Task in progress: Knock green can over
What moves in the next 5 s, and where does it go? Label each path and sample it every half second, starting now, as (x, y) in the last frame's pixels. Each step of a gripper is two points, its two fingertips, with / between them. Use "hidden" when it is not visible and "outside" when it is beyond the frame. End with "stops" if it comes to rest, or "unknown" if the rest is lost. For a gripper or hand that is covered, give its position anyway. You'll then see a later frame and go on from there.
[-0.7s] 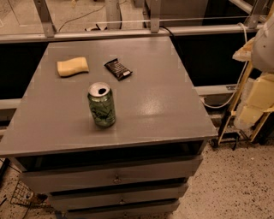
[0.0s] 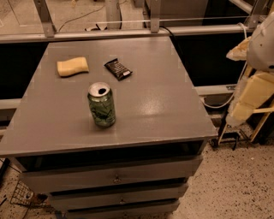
green soda can: (102, 105) (102, 105) (102, 105) (102, 105) (102, 105) (102, 105) (102, 105) (102, 105) (102, 105) (106, 102) (122, 95)
robot gripper: (230, 123)/(227, 56) (195, 107)/(193, 47) (166, 106)/(165, 48) (144, 112)/(143, 55) (128, 118)/(128, 64) (116, 117)/(119, 65) (106, 117)/(111, 68) (100, 116)/(105, 72) (96, 111)/(101, 80) (100, 104)/(105, 82) (117, 96)/(121, 76)

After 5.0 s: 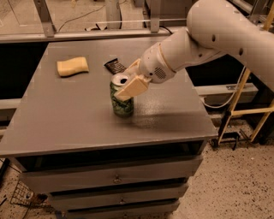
green soda can: (122, 95) (137, 86) (144, 80) (143, 79) (137, 84) (131, 97) (125, 105) (120, 110) (116, 113) (114, 114) (112, 113)
robot gripper: (117, 96)/(121, 76) (132, 89)/(136, 68) (138, 85)/(139, 64) (138, 87)/(135, 64) (136, 94)/(127, 71) (131, 109)/(118, 85) (125, 118)/(110, 96) (120, 126)/(104, 105) (116, 130)/(99, 109) (114, 131)/(97, 111) (122, 134)/(90, 104)

